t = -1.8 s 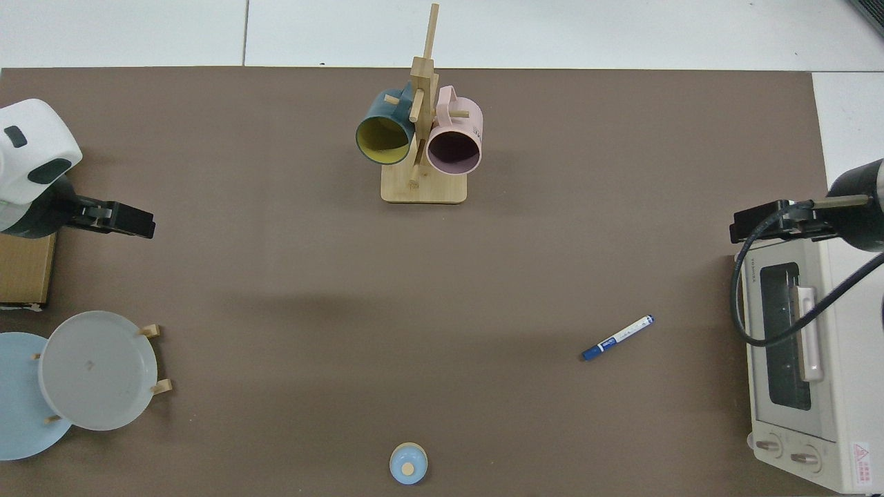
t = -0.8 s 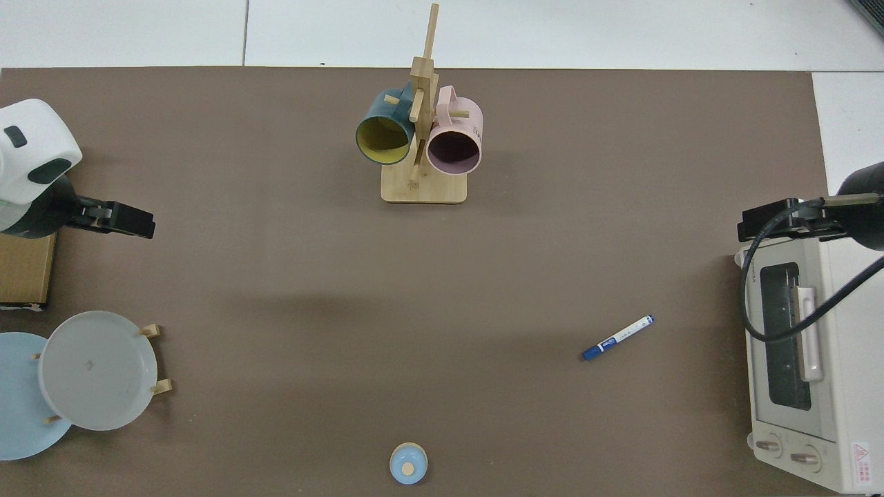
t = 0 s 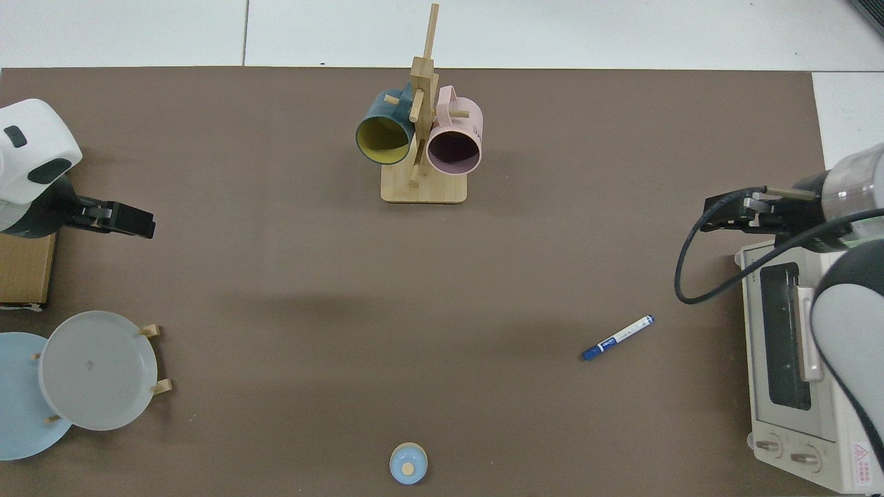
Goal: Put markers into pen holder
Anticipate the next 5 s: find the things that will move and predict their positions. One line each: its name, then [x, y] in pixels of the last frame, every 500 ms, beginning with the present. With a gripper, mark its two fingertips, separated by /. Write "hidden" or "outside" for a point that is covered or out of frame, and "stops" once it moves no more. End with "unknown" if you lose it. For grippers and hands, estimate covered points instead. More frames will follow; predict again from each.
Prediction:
white marker with blue cap: [617, 337] [617, 337] [617, 337] [617, 337] [617, 337] [620, 344] [622, 349] [622, 339] [642, 303] [584, 294] [501, 320]
robot's left gripper: [149, 231]/[81, 223] [149, 231]/[81, 223] [147, 233]/[78, 224] [162, 240]/[95, 230] [172, 246]/[106, 238] [171, 245]/[106, 230] [171, 246]/[107, 231] [168, 255]/[109, 229] [168, 266]/[131, 216] [242, 277]/[222, 212] [295, 282]/[280, 211]
robot's right gripper: [773, 242]/[703, 226] [697, 327]/[642, 290] [681, 349]/[644, 303] [664, 352]/[636, 306] [657, 366]/[631, 321] [655, 372]/[633, 330] [641, 350]/[637, 342] [642, 337]/[638, 328] [662, 306]/[659, 296] [619, 281]/[617, 269] [517, 326]/[515, 313]

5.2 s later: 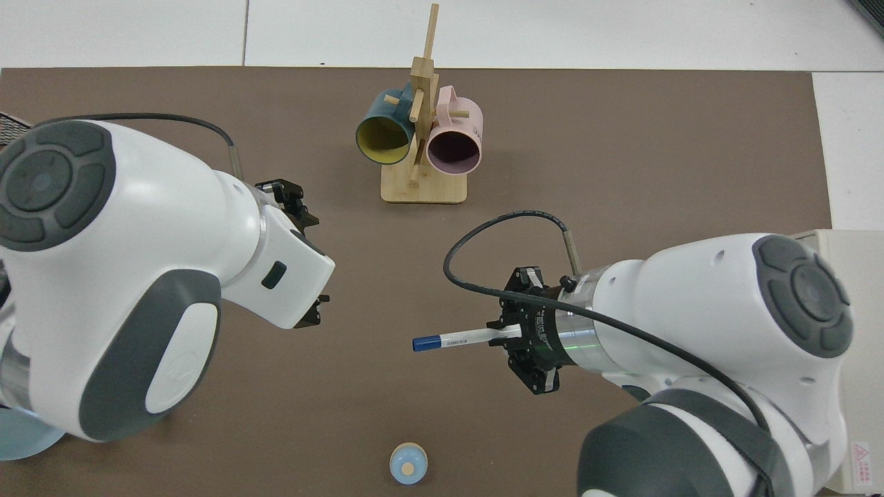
white marker with blue cap: [467, 338] [444, 341] [396, 383] [395, 384] [395, 384] [396, 386] [370, 377] [313, 354] [162, 315] hidden hidden
robot's left gripper: [324, 296]/[314, 226] [339, 347]/[335, 278] [331, 393]/[328, 314] [346, 425]/[338, 345] [368, 457]/[351, 379] [369, 406]/[364, 386] [370, 404]/[366, 389] [298, 388]/[293, 374] [113, 349]/[103, 339] outside outside
robot's right gripper: [495, 341]/[493, 328] [472, 346]/[471, 332] [429, 385]/[426, 371] [428, 385]/[426, 371] [428, 385]/[426, 371] [429, 388]/[426, 374] [431, 387]/[428, 372] [490, 378]/[468, 313] [639, 332]/[592, 276] [793, 291]/[728, 258] outside/[814, 255]

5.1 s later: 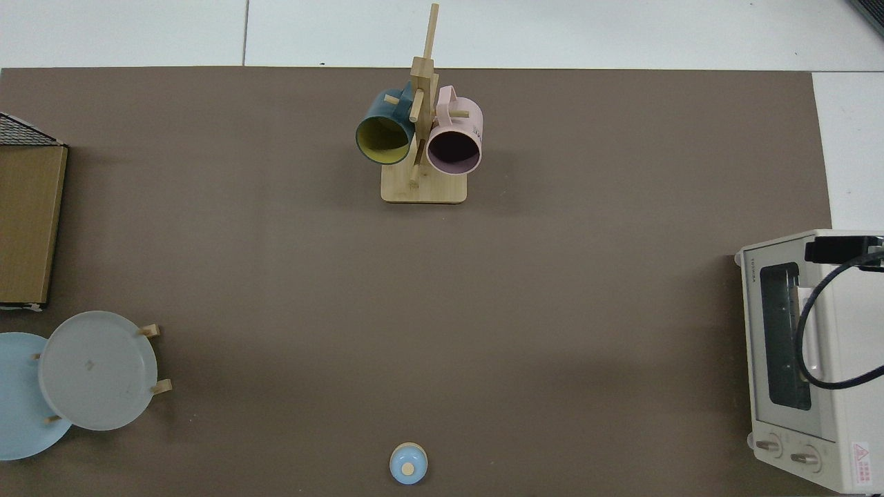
robot's left gripper: outside outside outside outside outside [134, 253]/[77, 224] [192, 249]/[125, 234] [139, 243]/[69, 236] [125, 252]/[55, 235] [128, 262]/[56, 252] [124, 259]/[51, 255]
robot's right gripper: outside/[813, 253] [875, 242]/[796, 238] [873, 242]/[794, 239] [873, 242]/[794, 239] [873, 242]/[794, 239] [824, 238]/[747, 241] [838, 217]/[760, 218] [861, 207]/[781, 207] [861, 207]/[781, 207] [862, 273]/[782, 273] [849, 283]/[771, 283]

